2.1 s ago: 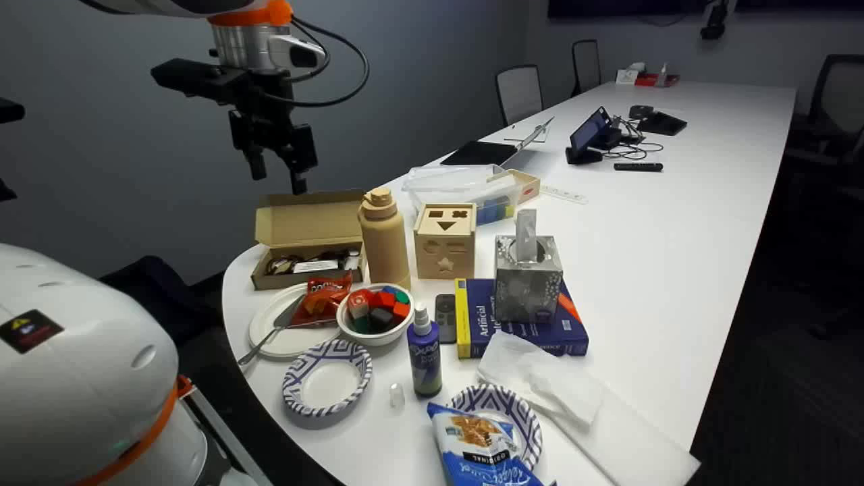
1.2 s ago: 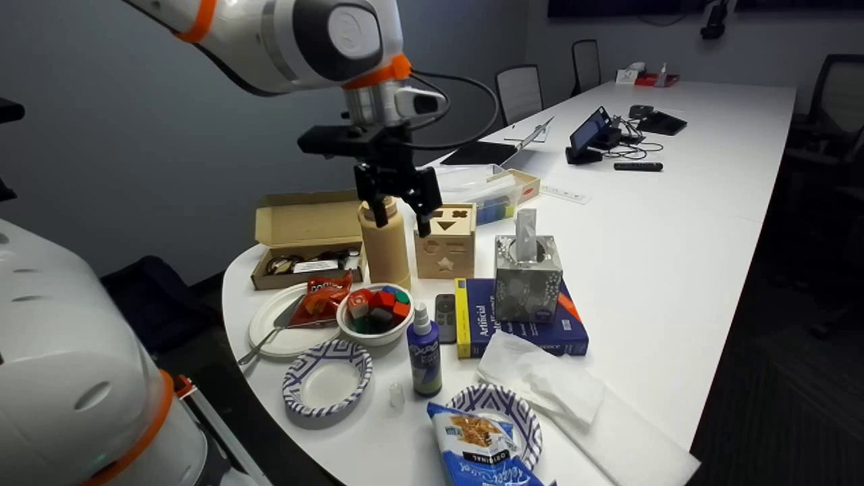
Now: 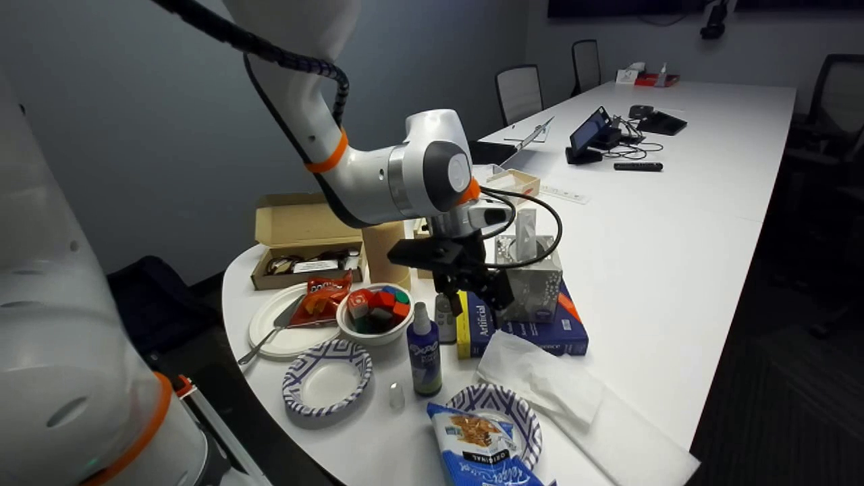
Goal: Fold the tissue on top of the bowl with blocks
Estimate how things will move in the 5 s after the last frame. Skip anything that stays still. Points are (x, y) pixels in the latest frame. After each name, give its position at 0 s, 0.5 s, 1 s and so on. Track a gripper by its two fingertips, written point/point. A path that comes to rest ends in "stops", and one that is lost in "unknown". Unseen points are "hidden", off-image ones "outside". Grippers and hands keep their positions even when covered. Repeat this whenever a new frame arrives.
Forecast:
white tissue: (539, 377) (539, 377) (539, 377) (539, 377) (538, 374) (531, 345) (524, 316) (473, 255) (393, 201) (340, 218) (324, 276)
gripper: (497, 324)/(458, 314) (513, 347)/(475, 334) (518, 358)/(479, 345) (505, 360)/(485, 353) (498, 363)/(497, 363) (507, 337)/(506, 337) (502, 292)/(502, 292) (463, 220)/(463, 220) (373, 158)/(373, 158) (329, 182)/(328, 181) (318, 248)/(317, 248)

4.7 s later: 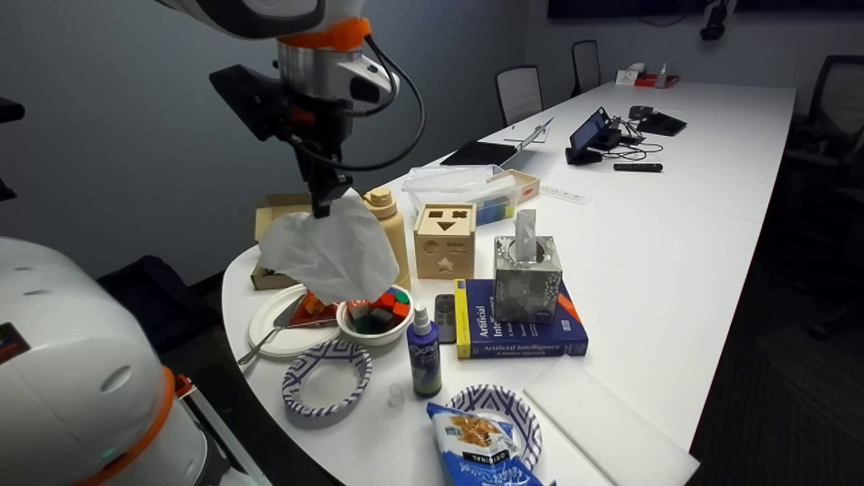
white tissue: (329, 250) (319, 299) (339, 281) (348, 239) (359, 246) (370, 265) (382, 283) (378, 290) (373, 297) stops
gripper: (323, 217)/(323, 216) (315, 264)/(315, 264) (331, 239)/(331, 239) (334, 199)/(333, 199) (360, 196)/(360, 196) (373, 252)/(373, 252) (370, 286)/(370, 286) (367, 306)/(366, 305) (367, 290)/(367, 289) (374, 294)/(374, 294) (364, 293)/(364, 293)

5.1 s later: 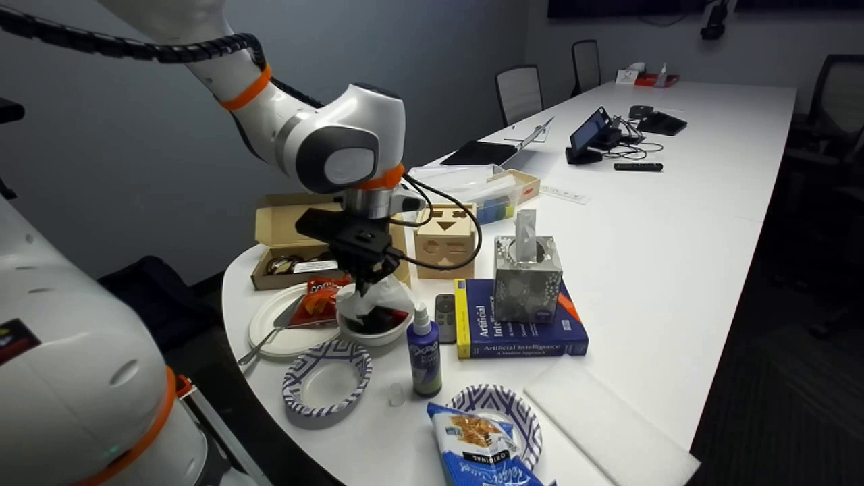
gripper: (361, 294)/(361, 294) (357, 280)/(356, 280) (339, 282)/(338, 282) (335, 290)/(334, 290) (329, 302)/(329, 302) (339, 309)/(318, 306) (369, 287)/(324, 281) (386, 287)/(340, 274) (381, 307)/(340, 285) (368, 319)/(331, 292) (362, 329)/(328, 303)

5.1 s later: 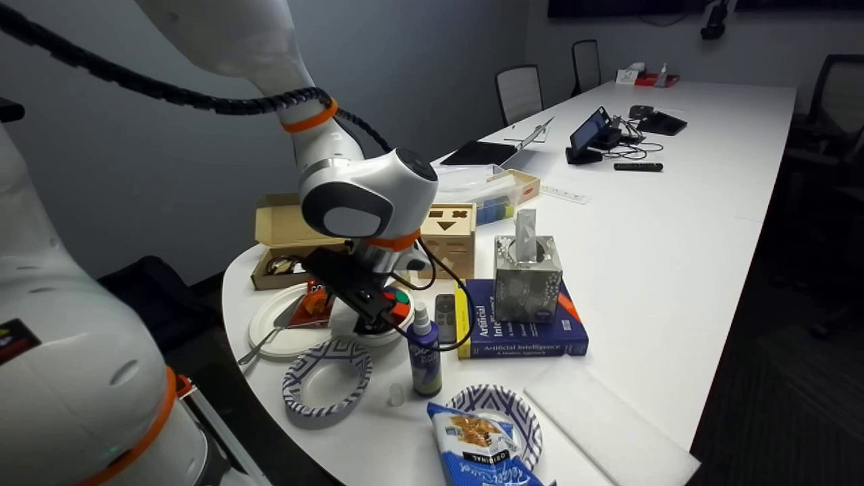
white tissue: (362, 296) (362, 297) (366, 296) (368, 292) (350, 293) (341, 305) (339, 318) (352, 320) (357, 317) (355, 310) (360, 304)
gripper: (360, 330)/(328, 305) (346, 332)/(335, 323) (332, 325)/(332, 324) (338, 309)/(337, 308) (307, 298)/(307, 298) (280, 309)/(279, 308) (281, 336)/(281, 335) (296, 346)/(296, 345) (316, 338)/(316, 338) (331, 317)/(331, 317) (344, 294)/(344, 293)

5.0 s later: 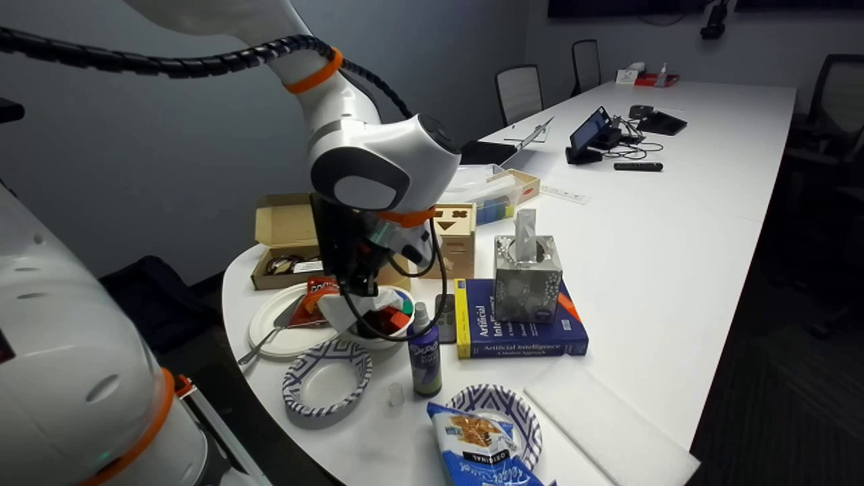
white tissue: (360, 304) (371, 301) (372, 300) (373, 300) (374, 299) (375, 298) (377, 300) (379, 302) stops
gripper: (344, 294)/(344, 293) (360, 282)/(360, 282) (365, 268)/(365, 268) (373, 271)/(373, 270) (386, 281)/(386, 280) (394, 279)/(394, 278) (395, 288)/(395, 286) (399, 300)/(400, 275) (400, 298)/(398, 255) (409, 288)/(403, 246) (411, 290)/(405, 249)

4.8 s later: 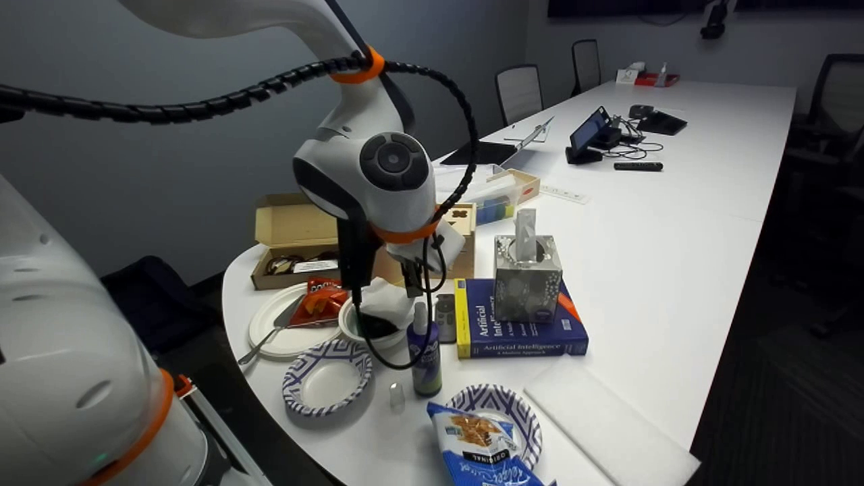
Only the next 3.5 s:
gripper: (413, 286)/(406, 244) (413, 300)/(408, 260) (413, 314)/(409, 275) (414, 311)/(410, 272) (414, 310)/(407, 272) (418, 315)/(409, 279) (434, 315)/(422, 281) (439, 293)/(422, 262)

